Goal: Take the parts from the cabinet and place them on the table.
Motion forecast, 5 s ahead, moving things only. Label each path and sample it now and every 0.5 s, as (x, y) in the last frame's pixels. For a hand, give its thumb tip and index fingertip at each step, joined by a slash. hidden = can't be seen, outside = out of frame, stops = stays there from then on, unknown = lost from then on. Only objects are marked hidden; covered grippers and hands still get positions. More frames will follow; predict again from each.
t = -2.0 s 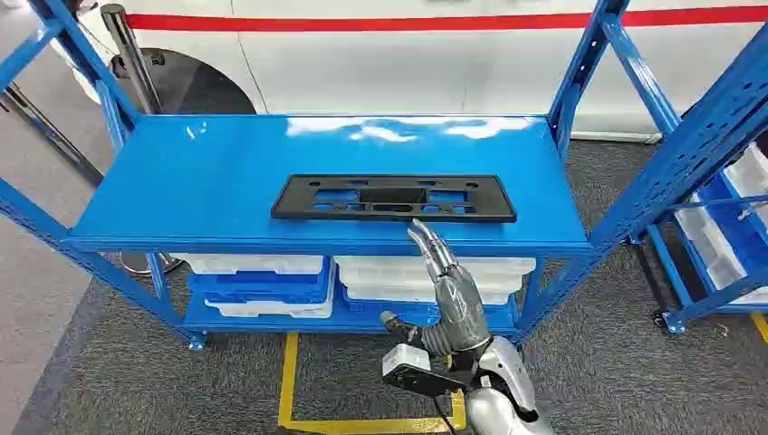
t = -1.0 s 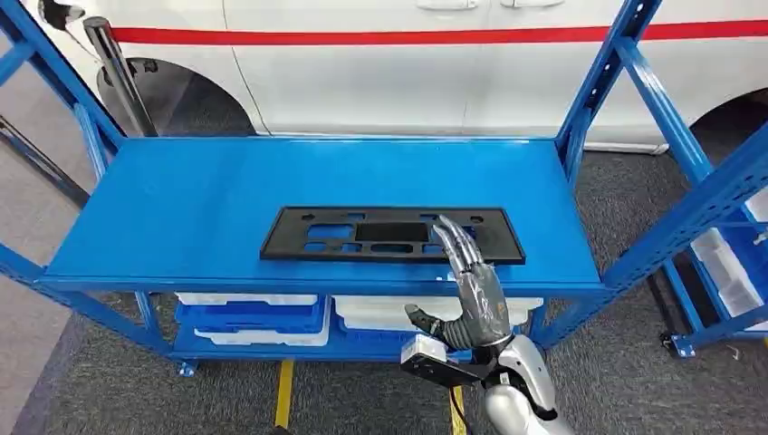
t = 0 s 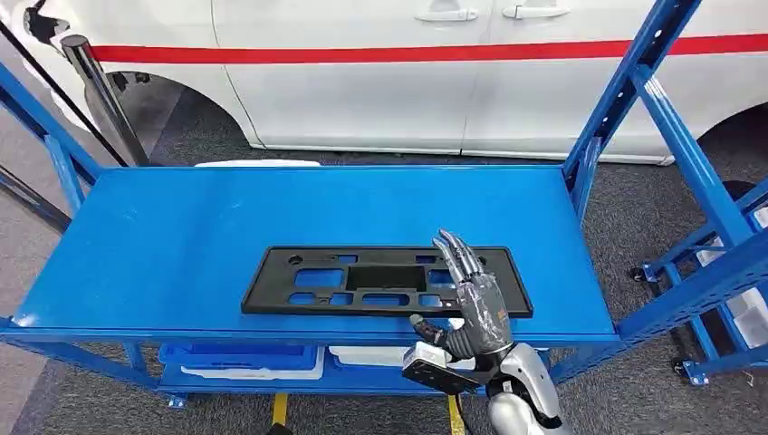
black license plate holder: (388, 280) (401, 287) (382, 285) (382, 288) (382, 288) (372, 287) (370, 287) (367, 286) (364, 284) (359, 282) (343, 279)
right robot hand: (414, 318)/(433, 240) (402, 363)/(385, 280) (416, 358)/(395, 279) (432, 349)/(413, 274) (451, 341)/(439, 268) (474, 334)/(466, 259) (490, 328)/(479, 251) (497, 322)/(484, 245) (491, 315)/(475, 241) (475, 310)/(457, 238) (450, 305)/(438, 237)

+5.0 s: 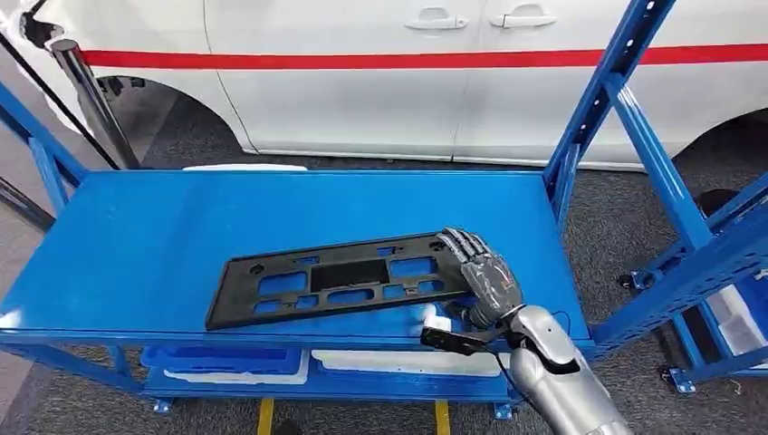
black license plate holder: (343, 279) (343, 276) (346, 266) (343, 254) (302, 258) (242, 286) (218, 296) (217, 296) (213, 296) stops
right robot hand: (450, 305)/(438, 236) (452, 297)/(442, 255) (454, 293)/(443, 265) (454, 294)/(441, 272) (435, 311)/(423, 281) (396, 339)/(384, 309) (382, 346)/(367, 317) stops

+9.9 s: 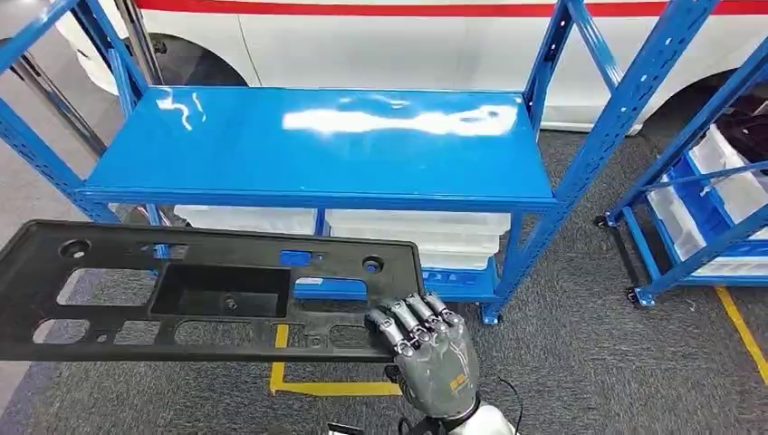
black license plate holder: (211, 292) (213, 290) (216, 289) (219, 289) (221, 289) (224, 286) (231, 299) (244, 296) (256, 288) (260, 286) (264, 284)
right robot hand: (382, 345)/(367, 315) (382, 344)/(368, 314) (383, 344)/(369, 314) (385, 344)/(370, 315) (386, 345)/(372, 315) (391, 348)/(379, 317) (402, 358)/(388, 327) (411, 359)/(398, 328) (418, 358)/(408, 327) (421, 358)/(411, 327) (424, 358)/(415, 327)

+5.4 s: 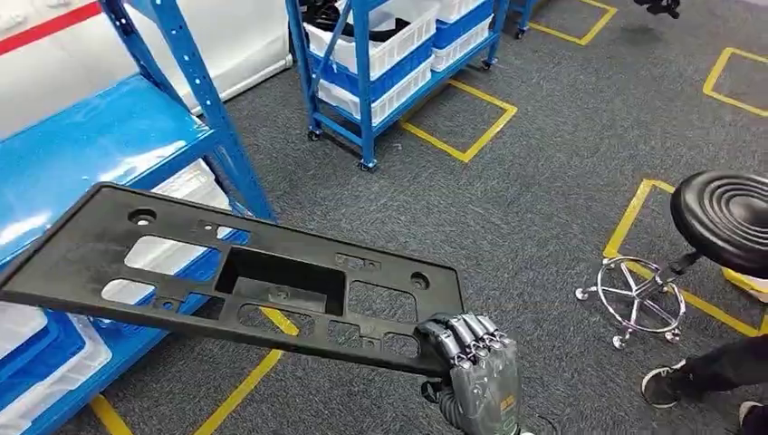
black license plate holder: (266, 282) (272, 281) (288, 275) (328, 254) (356, 245) (379, 240) (394, 234) (406, 231) (413, 233) (410, 234) (406, 237)
right robot hand: (426, 358)/(418, 327) (430, 359)/(423, 328) (444, 358)/(438, 327) (476, 357)/(475, 324) (497, 358)/(499, 325) (515, 360)/(518, 328) (526, 362)/(531, 330) (534, 364)/(540, 333) stops
human hand: outside outside outside outside outside (613, 119)/(616, 137) (545, 96)/(551, 114) (476, 79)/(485, 96) (407, 71)/(418, 85) (337, 74)/(350, 88) (268, 80)/(282, 93)

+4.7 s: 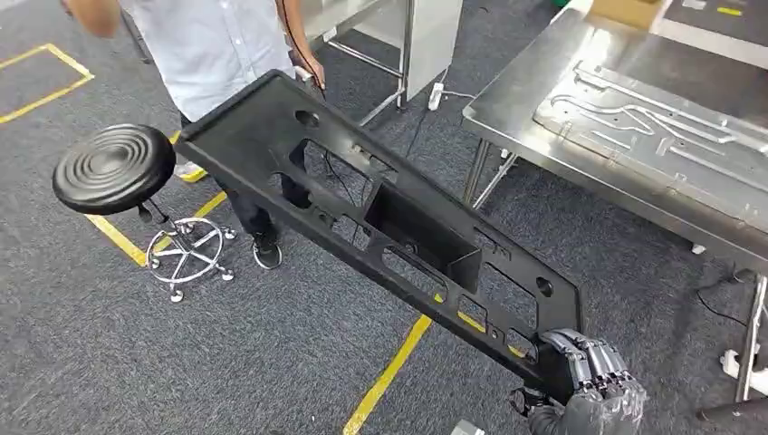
black license plate holder: (407, 234) (406, 238) (404, 241) (402, 242) (385, 253) (365, 260) (357, 261) (355, 263) (354, 263) (346, 267) (344, 269)
right robot hand: (534, 368)/(539, 336) (533, 368)/(538, 336) (528, 367)/(531, 336) (526, 366)/(528, 338) (510, 366)/(509, 338) (496, 366)/(492, 338) (490, 367)/(485, 338) stops
human hand: (310, 76)/(323, 89) (240, 83)/(255, 95) (172, 100)/(190, 112) (95, 130)/(116, 141) (49, 150)/(71, 160) (36, 162)/(59, 172) (34, 164)/(57, 175) (29, 166)/(52, 176) (19, 179)/(42, 188) (11, 189)/(32, 197) (1, 202)/(16, 209)

